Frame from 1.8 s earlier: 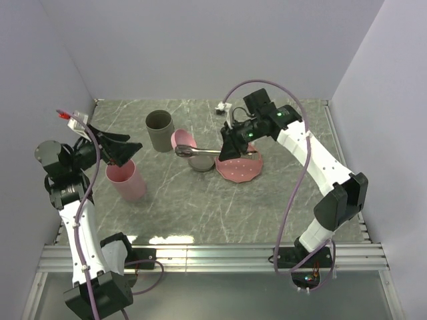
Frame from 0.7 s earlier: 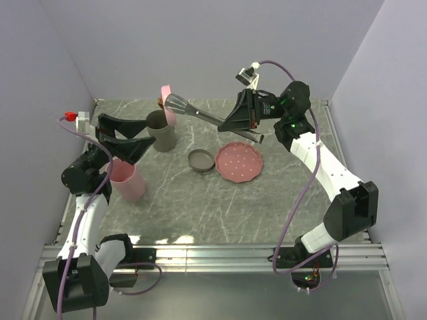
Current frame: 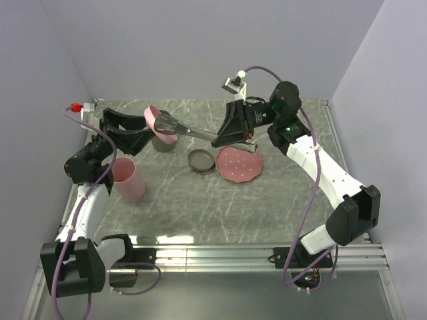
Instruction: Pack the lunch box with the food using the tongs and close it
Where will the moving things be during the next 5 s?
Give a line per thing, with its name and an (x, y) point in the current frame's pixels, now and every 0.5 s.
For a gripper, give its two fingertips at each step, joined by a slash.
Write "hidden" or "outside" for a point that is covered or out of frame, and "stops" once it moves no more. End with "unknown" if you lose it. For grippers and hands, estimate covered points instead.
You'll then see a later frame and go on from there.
metal tongs: (204, 135) (204, 135) (208, 134) (214, 132) (219, 133) (224, 138) (228, 140) (229, 140) (231, 140) (234, 141) (234, 145)
pink lid with brown strap: (160, 124) (164, 129) (167, 131) (153, 133) (132, 144) (117, 162) (119, 171) (125, 172) (125, 173) (124, 172) (122, 171)
robot's left gripper: (153, 117)/(156, 129) (160, 127)/(160, 127) (161, 130)/(161, 130) (147, 127)/(147, 127) (118, 143)/(118, 143) (100, 161)/(100, 161) (113, 166)/(113, 166) (119, 165)/(119, 165) (121, 168)/(122, 168) (120, 161)/(131, 169) (129, 138)/(149, 151)
robot's right gripper: (213, 145)/(211, 144) (213, 146)/(212, 145) (216, 142)/(215, 142) (222, 140)/(220, 140) (226, 143)/(228, 142) (229, 149)/(234, 146) (230, 149)/(235, 146) (232, 149)/(237, 146) (233, 149)/(238, 146) (234, 150)/(238, 147) (238, 152)/(243, 148)

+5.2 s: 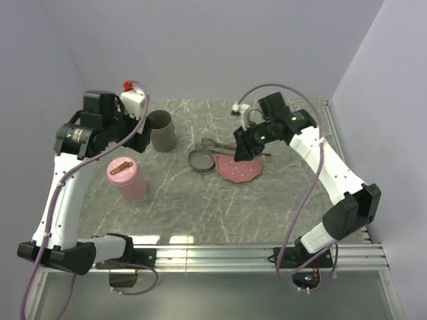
metal tongs: (232, 149) (226, 157) (220, 164) (216, 165) (216, 147) (219, 125) (214, 120) (209, 116) (207, 117) (207, 117) (214, 111)
grey lid with brown strap: (201, 160) (201, 160) (201, 160) (197, 159) (194, 144) (190, 121) (178, 116) (167, 111) (165, 113) (164, 113) (162, 109)
robot's left gripper: (127, 129)/(149, 140) (132, 120)/(151, 127) (133, 125)/(152, 133) (134, 124)/(153, 132) (137, 125)/(157, 132) (147, 122)/(162, 141) (147, 118)/(163, 140) (153, 114)/(165, 132) (154, 113)/(164, 126) (156, 113)/(162, 121) (159, 113)/(159, 113)
robot's right gripper: (235, 160)/(239, 154) (226, 171)/(230, 164) (224, 173)/(227, 166) (222, 172)/(224, 168) (216, 155)/(218, 152) (222, 131)/(223, 132) (221, 119)/(220, 120) (216, 124)/(215, 125) stops

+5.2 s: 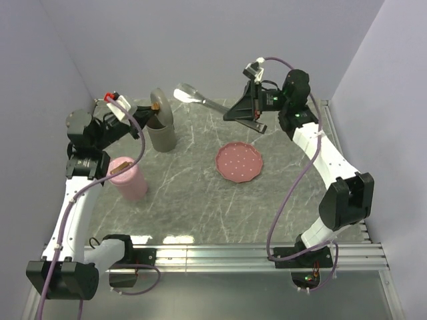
metal tongs: (218, 108) (232, 104) (237, 106) (239, 107) stops
grey lid with brown strap: (161, 107) (152, 96) (152, 108) (157, 118) (158, 119) stops
robot's left gripper: (155, 108)/(156, 108) (143, 90)/(144, 90) (147, 109)/(147, 109) (153, 119)/(153, 119) (155, 116)/(155, 116) (156, 112)/(160, 116) (154, 110)/(163, 116) (148, 108)/(157, 114) (154, 108)/(162, 115) (152, 111)/(160, 118) (154, 114)/(160, 120)
robot's right gripper: (224, 116)/(223, 117) (234, 111)/(235, 112) (240, 114)/(241, 114) (241, 114)/(242, 115) (241, 115)/(242, 116) stops

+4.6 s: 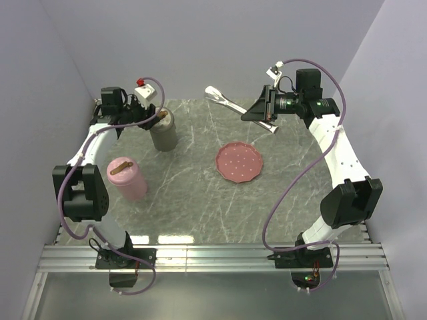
grey lid with brown strap: (161, 119) (161, 119) (161, 119) (159, 117) (157, 115) (159, 116) (160, 118) (160, 119) (159, 123) (155, 133) (157, 149)
grey cylindrical container: (162, 131) (162, 131) (162, 131) (162, 131) (162, 131) (162, 131) (162, 131) (162, 131) (161, 133) (157, 144) (160, 160)
robot's left gripper: (153, 112)/(160, 119) (154, 114)/(160, 120) (157, 116)/(158, 117) (155, 112)/(155, 112) (155, 111)/(155, 111) (158, 113)/(158, 113) (159, 115)/(159, 115) (159, 117)/(159, 117) (157, 120)/(157, 120) (153, 131)/(153, 131) (154, 148)/(154, 148)

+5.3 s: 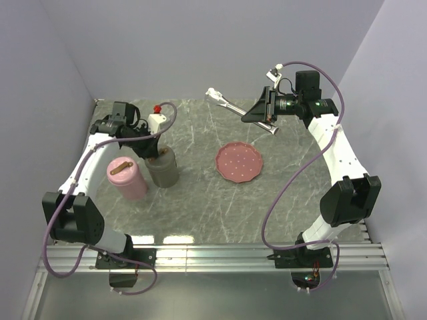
metal tongs: (240, 111) (240, 111) (241, 111) (253, 127) (264, 150) (259, 160) (252, 164) (250, 167) stops
grey lid with brown strap: (160, 157) (156, 166) (155, 169) stops
grey cylindrical container: (162, 167) (159, 176) stops
robot's left gripper: (158, 156)/(158, 156) (154, 165)/(155, 165) (146, 165)/(153, 172) (141, 132)/(154, 143) (146, 120)/(161, 131) (146, 117)/(165, 130) (145, 117)/(165, 130) (144, 117)/(164, 129) (145, 117)/(165, 129) (138, 113)/(157, 119) (138, 125)/(157, 129)
robot's right gripper: (242, 119)/(243, 119) (242, 119)/(243, 119) (242, 119)/(243, 119) (250, 126)/(251, 126) (268, 165)/(271, 163) (260, 166)/(262, 164) (255, 174)/(259, 170) (253, 177)/(261, 169) (251, 178)/(261, 167) (250, 161)/(264, 149) (269, 142)/(288, 135)

